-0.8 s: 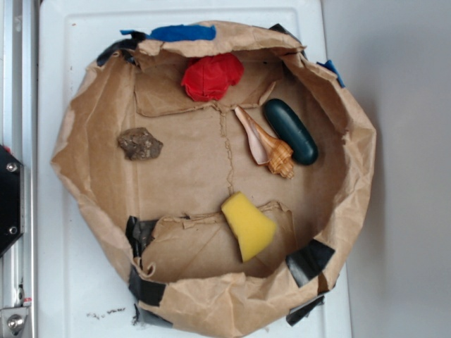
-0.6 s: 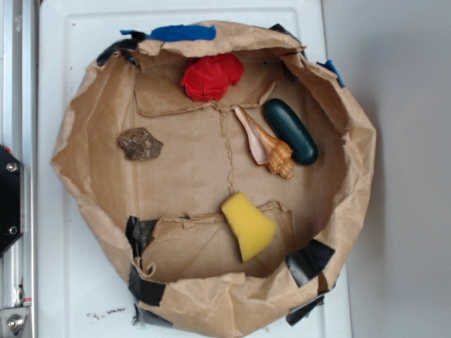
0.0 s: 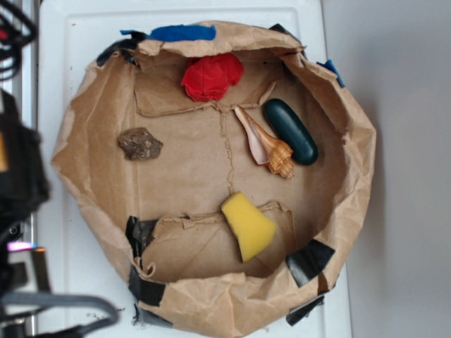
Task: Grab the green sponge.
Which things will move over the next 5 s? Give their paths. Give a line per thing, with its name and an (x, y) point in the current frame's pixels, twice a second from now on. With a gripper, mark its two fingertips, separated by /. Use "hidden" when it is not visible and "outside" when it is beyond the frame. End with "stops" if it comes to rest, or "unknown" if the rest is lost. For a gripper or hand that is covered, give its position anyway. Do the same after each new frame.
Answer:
robot's right gripper: (22, 168)/(32, 287) (136, 182)/(133, 291) (177, 178)/(151, 280) (208, 170)/(182, 253) (224, 141)/(191, 214) (234, 148)/(201, 216) (221, 176)/(185, 240) (261, 203)/(225, 262) (270, 220)/(226, 272) (275, 235)/(231, 280) (270, 240)/(238, 274)

